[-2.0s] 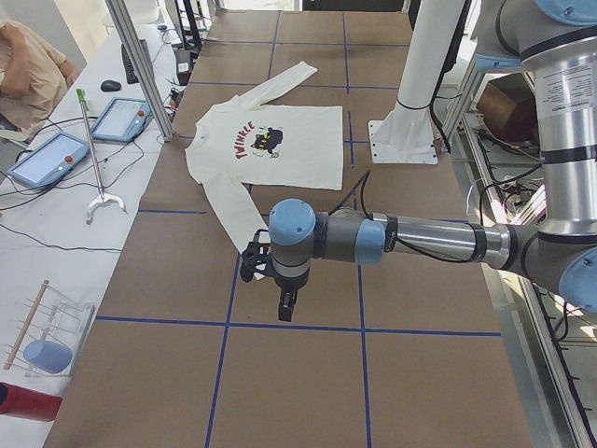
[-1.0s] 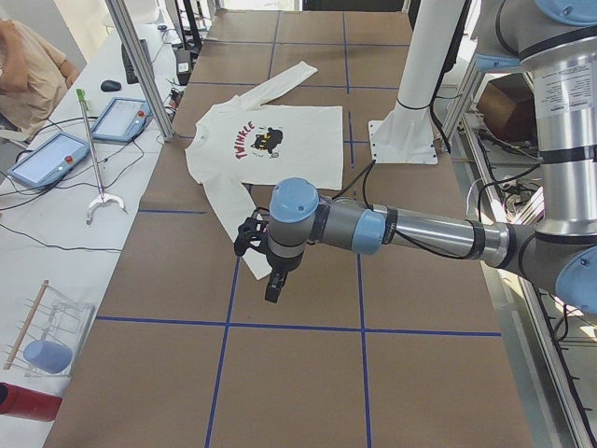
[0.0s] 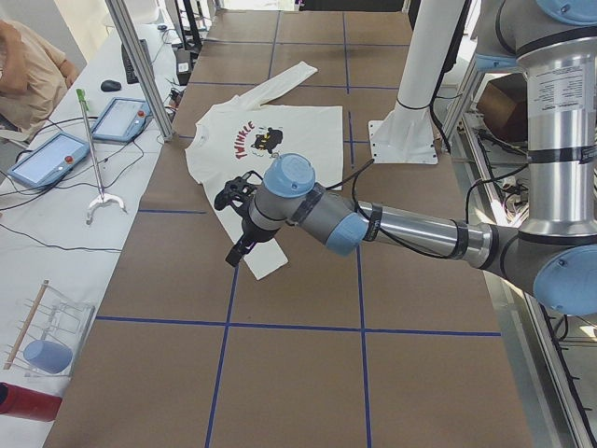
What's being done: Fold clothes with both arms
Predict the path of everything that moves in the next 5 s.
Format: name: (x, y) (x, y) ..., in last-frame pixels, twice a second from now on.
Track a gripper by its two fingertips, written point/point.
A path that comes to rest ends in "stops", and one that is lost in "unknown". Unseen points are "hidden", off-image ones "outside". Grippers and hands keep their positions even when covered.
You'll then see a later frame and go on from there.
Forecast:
robot's right gripper: (301, 13)/(297, 7) (302, 39)/(300, 33) (303, 55)/(302, 50) (303, 62)/(302, 57) (304, 65)/(303, 60) (304, 66)/(304, 62) (303, 65)/(303, 64) (300, 59)/(300, 59) (273, 58)/(273, 58) (243, 68)/(243, 68) (239, 123)/(239, 123)

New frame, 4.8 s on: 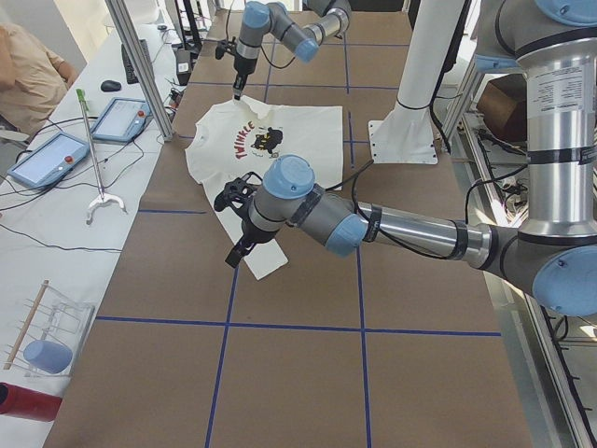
robot's left gripper: (234, 262)/(255, 238) (234, 265)/(256, 240) (226, 252)/(249, 229) (220, 215)/(244, 196) (255, 205)/(272, 186) (271, 228)/(285, 210) (277, 263)/(294, 246) (279, 265)/(289, 256) (278, 265)/(288, 256) (277, 264)/(286, 257) (272, 256)/(272, 256)
robot's right gripper: (238, 101)/(238, 100) (237, 134)/(237, 134) (228, 135)/(236, 125) (225, 113)/(233, 100) (233, 83)/(237, 72) (257, 54)/(257, 45) (273, 36)/(270, 28) stops

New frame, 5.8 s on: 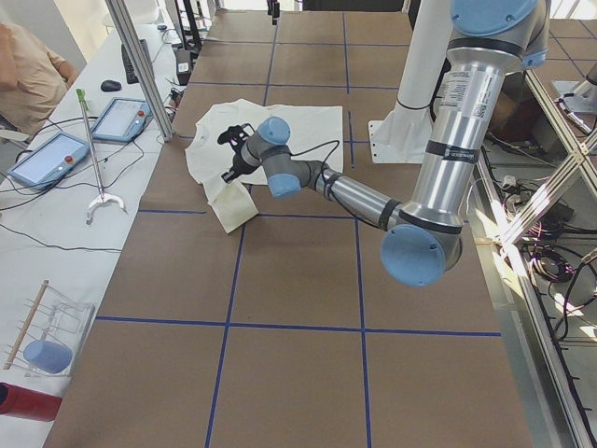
robot's left gripper: (227, 180)/(227, 180) (218, 108)/(218, 108) (245, 96)/(245, 96) (256, 98)/(256, 97) (261, 89)/(266, 78) (266, 94)/(276, 80) (254, 115)/(268, 103) (245, 128)/(263, 116) (241, 140)/(261, 128) stops
robot's right gripper: (275, 25)/(271, 16) (280, 6)/outside (284, 4)/outside (285, 5)/outside (285, 5)/outside (280, 14)/(273, 8) (268, 46)/(266, 37) (255, 91)/(256, 78) (248, 117)/(250, 102) (252, 127)/(254, 112) (255, 127)/(256, 117)

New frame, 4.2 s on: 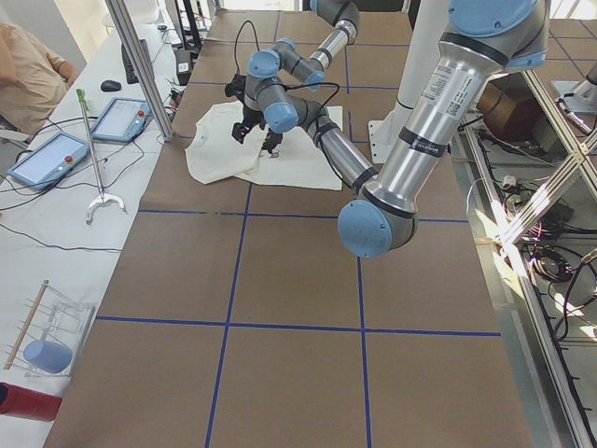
robot's left gripper: (241, 142)/(261, 130) (241, 144)/(260, 131) (241, 144)/(260, 132) (241, 145)/(260, 132) (243, 143)/(261, 130) (243, 142)/(262, 128) (244, 140)/(262, 127) (252, 140)/(267, 123) (280, 150)/(287, 131) (311, 171)/(312, 153) (332, 187)/(331, 173)
robot's right gripper: (249, 122)/(251, 107) (255, 128)/(255, 116) (255, 125)/(256, 119) (256, 121)/(256, 121) (254, 113)/(254, 113) (250, 100)/(250, 100) (248, 101)/(248, 97) (257, 105)/(259, 93) (302, 95)/(306, 88) (327, 95)/(334, 89) (328, 95)/(335, 89)

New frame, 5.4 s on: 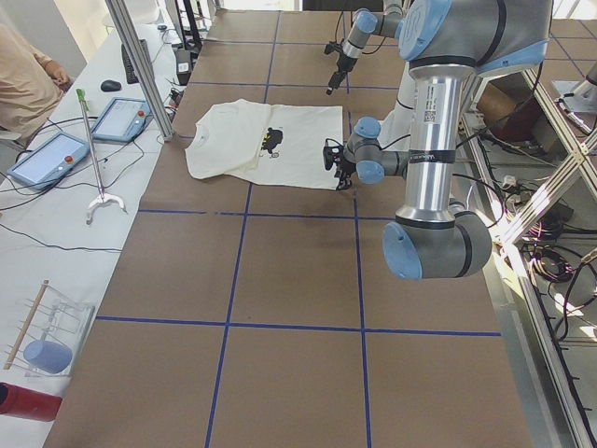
white long-sleeve printed shirt: (263, 145) (263, 145) (263, 145) (263, 144) (263, 144) (263, 144) (263, 143) (263, 143) (270, 140) (277, 137) (281, 136)
robot's left gripper: (338, 189)/(336, 178) (338, 191)/(336, 179) (338, 191)/(337, 180) (338, 186)/(338, 186) (338, 184)/(338, 184) (338, 181)/(338, 181) (338, 178)/(338, 178) (338, 178)/(338, 178) (338, 176)/(338, 176) (345, 157)/(345, 156) (366, 124)/(366, 123)
robot's right gripper: (328, 95)/(335, 89) (328, 95)/(335, 89) (328, 95)/(335, 89) (328, 95)/(335, 89) (330, 98)/(337, 92) (335, 105)/(341, 100) (338, 108)/(342, 103) (340, 109)/(343, 106) (342, 108)/(342, 108) (343, 94)/(343, 94) (363, 66)/(363, 66)

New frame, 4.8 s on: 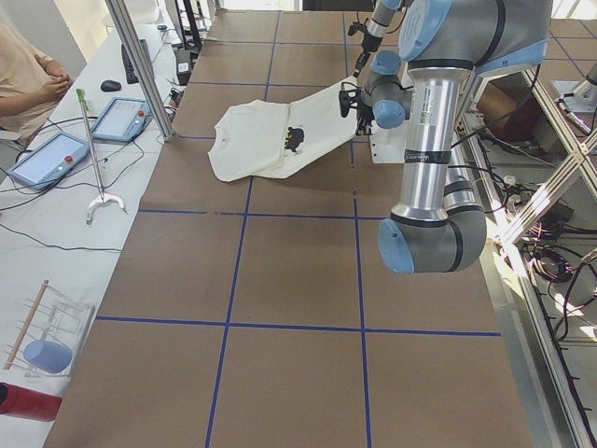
robot's left gripper: (357, 135)/(357, 134) (366, 120)/(366, 120) (325, 117)/(325, 116) (282, 128)/(282, 128) (258, 156)/(258, 156) (249, 169)/(249, 169) (248, 171)/(252, 163) (268, 176)/(276, 159) (297, 184)/(302, 166) (305, 187)/(309, 172) (307, 187)/(310, 175)
robot's right gripper: (355, 77)/(355, 77) (360, 58)/(360, 58) (329, 54)/(329, 54) (294, 64)/(294, 64) (274, 84)/(274, 84) (269, 95)/(269, 95) (269, 98)/(273, 93) (275, 94)/(279, 84) (280, 92)/(283, 84) stops

